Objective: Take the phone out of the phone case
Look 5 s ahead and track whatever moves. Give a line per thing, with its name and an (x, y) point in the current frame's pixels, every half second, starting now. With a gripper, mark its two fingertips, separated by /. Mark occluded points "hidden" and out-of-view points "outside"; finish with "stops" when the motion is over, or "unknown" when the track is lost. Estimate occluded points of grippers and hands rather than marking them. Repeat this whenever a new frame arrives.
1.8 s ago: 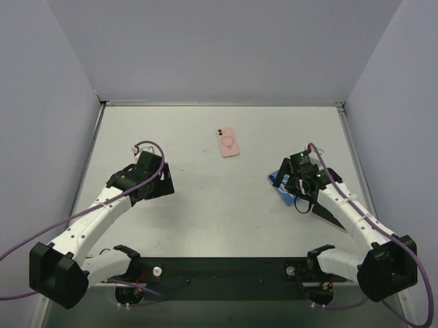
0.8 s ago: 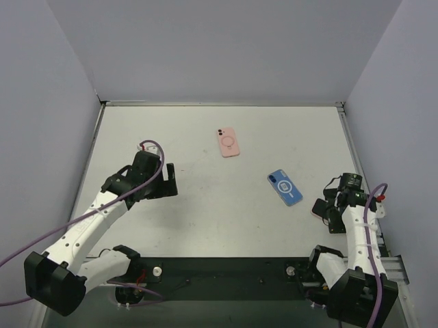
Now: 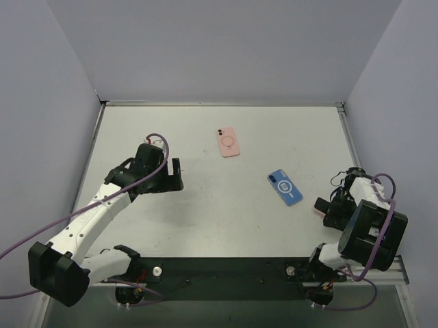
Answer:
black phone: (332, 215) (332, 214) (333, 212) (329, 204) (304, 179) (273, 181) (243, 192) (223, 199) (221, 196) (218, 193) (215, 195)
plain pink phone case: (332, 215) (332, 214) (333, 212) (329, 204) (304, 179) (273, 181) (243, 192) (223, 199) (221, 196) (218, 193) (215, 195)
robot's left gripper: (159, 188)/(182, 186) (162, 188)/(186, 185) (164, 188)/(187, 185) (164, 186)/(187, 183) (163, 187)/(185, 179) (157, 192)/(175, 179) (155, 195)/(173, 182) (158, 197)/(175, 184) (161, 196)/(178, 183) (183, 196)/(196, 184) (199, 195)/(209, 184)
robot's right gripper: (334, 206)/(325, 225) (337, 204)/(328, 222) (335, 205)/(331, 220) (329, 200)/(329, 214) (306, 174)/(315, 188) (219, 175)/(234, 175) (211, 198)/(229, 194) (214, 204)/(233, 199) (216, 207)/(230, 202) (210, 200)/(225, 197) (207, 205)/(222, 202)

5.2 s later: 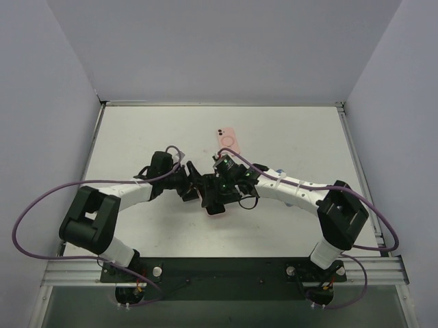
black phone: (213, 196) (215, 191) (215, 177) (214, 161) (214, 155) (209, 144) (201, 128) (193, 107) (192, 94) (191, 87) (189, 85)
plain pink phone case: (213, 196) (215, 191) (215, 177) (214, 161) (214, 155) (209, 144) (201, 128) (193, 107) (192, 94) (191, 87) (189, 85)
robot's left gripper: (203, 196)/(212, 186) (211, 186)/(212, 184) (212, 172)/(213, 170) (211, 151)/(212, 149) (212, 145)/(212, 143) (204, 134)/(204, 132) (196, 125)/(195, 122) (187, 97)/(185, 95) (184, 86)/(181, 84) (183, 78)/(181, 76) (180, 75)/(177, 73)
robot's right gripper: (204, 205)/(218, 203) (201, 203)/(220, 201) (232, 173)/(249, 178) (229, 173)/(235, 178) (228, 170)/(228, 170) (222, 153)/(222, 153) (216, 135)/(216, 136) (211, 106)/(209, 107) (211, 95)/(209, 97) (213, 89)/(211, 90) (212, 88)/(209, 89)

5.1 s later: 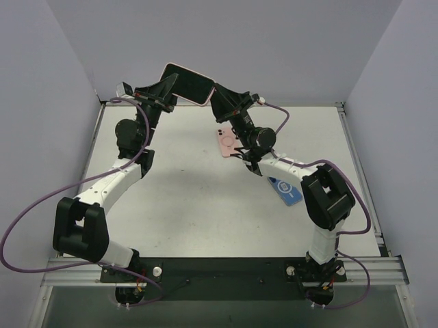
black phone: (188, 84) (190, 85) (191, 87) (190, 84) (188, 80) (186, 78) (183, 80) (189, 92) (191, 101) (193, 111) (201, 127)
plain pink phone case: (188, 84) (190, 85) (191, 87) (190, 84) (188, 80) (186, 78) (183, 80) (189, 92) (191, 101) (193, 111) (201, 128)
robot's left gripper: (179, 75)/(177, 73) (181, 76)/(178, 74) (183, 78)/(181, 76) (181, 73)/(179, 70) (179, 66)/(176, 64) (179, 65)/(175, 62) (174, 67)/(170, 64) (180, 79)/(177, 75) (186, 91)/(182, 88) (190, 97)/(186, 93) (201, 112)/(197, 108)
robot's right gripper: (212, 87)/(209, 89) (213, 91)/(210, 92) (214, 95)/(212, 96) (213, 91)/(210, 92) (212, 86)/(209, 87) (211, 91)/(209, 93) (207, 89)/(207, 91) (208, 102)/(208, 106) (206, 113)/(206, 115) (195, 124)/(195, 125) (205, 137)/(205, 138)

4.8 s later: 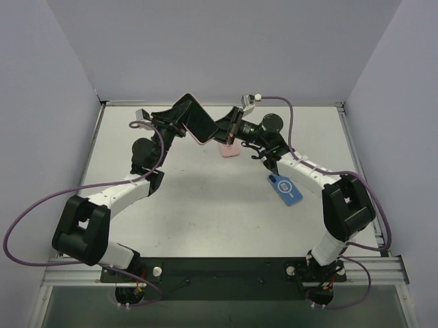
black phone: (196, 119) (212, 144) (213, 158) (219, 164) (214, 176) (201, 188) stops
plain pink phone case: (196, 119) (212, 145) (214, 160) (223, 164) (228, 166) (228, 168) (246, 163) (280, 153) (313, 142) stops
blue phone in clear case: (285, 187) (285, 187) (285, 187) (285, 187) (285, 187) (285, 187) (285, 187) (285, 187) (285, 187) (281, 190) (273, 195)
robot's left gripper: (195, 105)/(191, 101) (222, 145)/(220, 132) (220, 167)/(221, 153) (210, 173)/(211, 159) (201, 170)/(201, 159) (195, 186)/(202, 175) (186, 195)/(198, 184) (180, 200)/(192, 190) stops
robot's right gripper: (200, 131)/(200, 131) (217, 151)/(217, 152) (218, 170)/(218, 170) (220, 167)/(220, 167) (231, 169)/(231, 169) (228, 176)/(229, 176) (256, 160)/(256, 160) (312, 123)/(319, 137) (303, 151)/(314, 167) (277, 174)/(292, 186) (259, 193)/(280, 198)

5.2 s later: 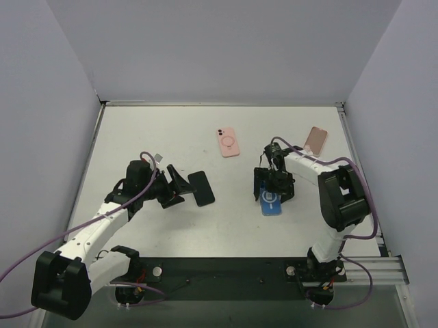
blue phone in clear case: (270, 197) (270, 197) (250, 197) (234, 204) (228, 206) (225, 207) (220, 205) (210, 208) hidden hidden hidden
robot's left gripper: (183, 199)/(196, 189) (184, 199)/(196, 188) (202, 201)/(215, 190) (216, 202)/(228, 193) (219, 204)/(229, 197) (226, 200)/(229, 198) (221, 196)/(224, 195) (212, 194)/(216, 192) (208, 196)/(212, 194) (208, 198)/(211, 196) (208, 196)/(222, 187)
robot's right gripper: (256, 200)/(278, 202) (260, 204)/(275, 205) (242, 202)/(256, 205) (227, 210)/(240, 211) (219, 212)/(233, 212) (218, 213)/(231, 213) (217, 209)/(236, 204) (212, 213)/(228, 205) (213, 210)/(220, 207) (216, 210)/(216, 210) (221, 210)/(222, 209)

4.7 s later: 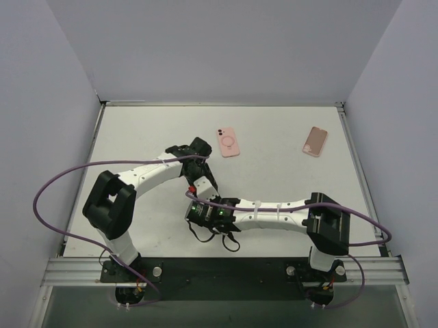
blue phone in clear case: hidden hidden (226, 181) (215, 172) (226, 165) (225, 167) (211, 173) (203, 174) stops
robot's left gripper: (208, 199)/(218, 194) (202, 193)/(216, 181) (194, 190)/(208, 179) (201, 194)/(208, 181) (205, 187)/(209, 175) (209, 181)/(210, 169) (211, 174)/(209, 163) (211, 172)/(210, 165) (211, 169)/(210, 167) stops
robot's right gripper: (218, 210)/(218, 210) (230, 207)/(231, 207) (228, 191)/(228, 191) (214, 184)/(215, 184) (222, 175)/(222, 176) (227, 176)/(228, 177) (206, 186)/(207, 187) (205, 184)/(205, 184) (206, 181)/(207, 185) (218, 179)/(219, 182) (214, 182)/(215, 184)

